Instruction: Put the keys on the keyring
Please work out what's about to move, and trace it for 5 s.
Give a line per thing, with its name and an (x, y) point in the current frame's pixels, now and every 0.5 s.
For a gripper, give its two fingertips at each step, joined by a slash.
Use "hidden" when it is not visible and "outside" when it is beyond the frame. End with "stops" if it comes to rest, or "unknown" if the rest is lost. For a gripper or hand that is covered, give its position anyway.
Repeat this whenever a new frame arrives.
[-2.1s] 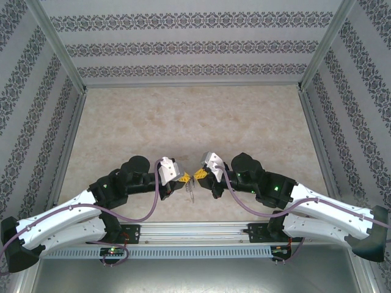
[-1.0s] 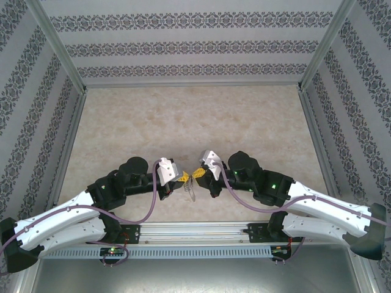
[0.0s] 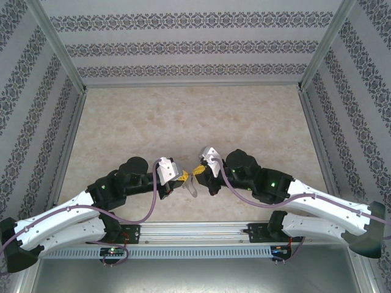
metal plate with keyrings: (191, 186) (191, 186) (192, 196) (192, 190) (191, 191) (191, 192) (191, 194) (191, 191) (192, 187) (192, 190) (192, 197)
robot's right gripper: (194, 172)/(194, 172) (193, 171)/(194, 171) (196, 167)/(196, 167) (201, 174)/(201, 173) (196, 182)/(196, 182) (193, 182)/(194, 182) (193, 181)/(193, 181) (194, 179)/(195, 179) (194, 177)/(195, 177) (195, 176)/(195, 175) (197, 174)/(197, 174)

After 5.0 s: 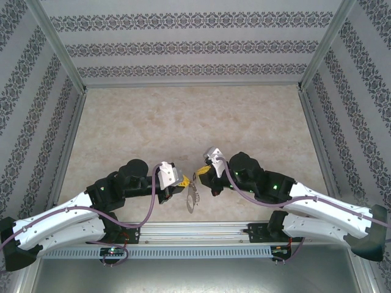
metal plate with keyrings: (192, 197) (192, 197) (189, 200) (192, 203) stops
small dark key: (194, 177) (199, 186) (201, 193) (198, 196) stops
robot's left gripper: (189, 182)/(189, 182) (189, 186)/(189, 186) (191, 191)/(191, 191) stops
robot's right gripper: (197, 174)/(197, 173) (201, 183)/(201, 182) (202, 190)/(202, 190) (200, 192)/(200, 192) stops

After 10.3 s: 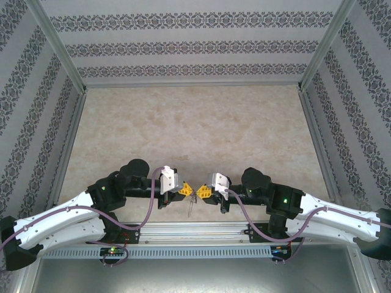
robot's right gripper: (197, 194)/(197, 194) (197, 194)/(197, 194) (196, 193)/(196, 193) (195, 192)/(196, 192) (195, 192)/(195, 191) (196, 192)/(196, 191) (195, 193)/(195, 193) (197, 192)/(197, 192) (197, 193)/(197, 192) (201, 195)/(203, 187) (199, 197)/(201, 186)

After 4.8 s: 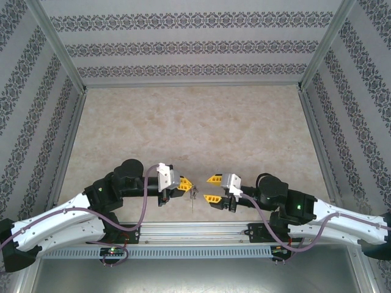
small dark key: (195, 190) (198, 191) (196, 192) (196, 193) (197, 193) (197, 193) (198, 193) (199, 192) (199, 191) (201, 191) (203, 192)
robot's left gripper: (192, 187)/(192, 187) (195, 187)/(195, 187) (194, 188)/(194, 188) (194, 188)/(194, 188) (195, 189)/(195, 189) (195, 189)/(195, 189) (196, 187)/(196, 187) (198, 187)/(198, 187) (198, 186)/(198, 186) (195, 176)/(197, 186) (197, 180)/(199, 192)
robot's right gripper: (203, 196)/(206, 183) (197, 198)/(198, 187) (196, 194)/(197, 189) (196, 193)/(197, 190) (197, 190)/(198, 189) (198, 191)/(198, 187) (198, 191)/(199, 186) (199, 190)/(200, 186) (200, 188)/(200, 187) (204, 188)/(204, 188) (205, 189)/(205, 188)

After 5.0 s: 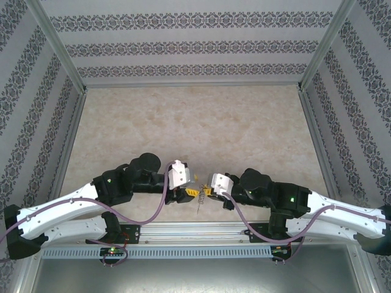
small dark key: (203, 192) (203, 192) (203, 193) (203, 194) (203, 194) (203, 195) (203, 196) (203, 198) stops
robot's left gripper: (197, 181)/(199, 192) (199, 185)/(200, 195) (201, 189)/(201, 192) (202, 191)/(202, 191) (200, 191)/(200, 191) (201, 190)/(201, 190) (203, 188)/(203, 188) (201, 191)/(201, 191) stops
robot's right gripper: (205, 189)/(205, 189) (203, 191)/(203, 191) (203, 192)/(203, 191) (206, 193)/(207, 186) (207, 190)/(207, 190) (204, 192)/(204, 192) (203, 194)/(204, 191) (213, 191)/(215, 184) (204, 195)/(206, 188) stops

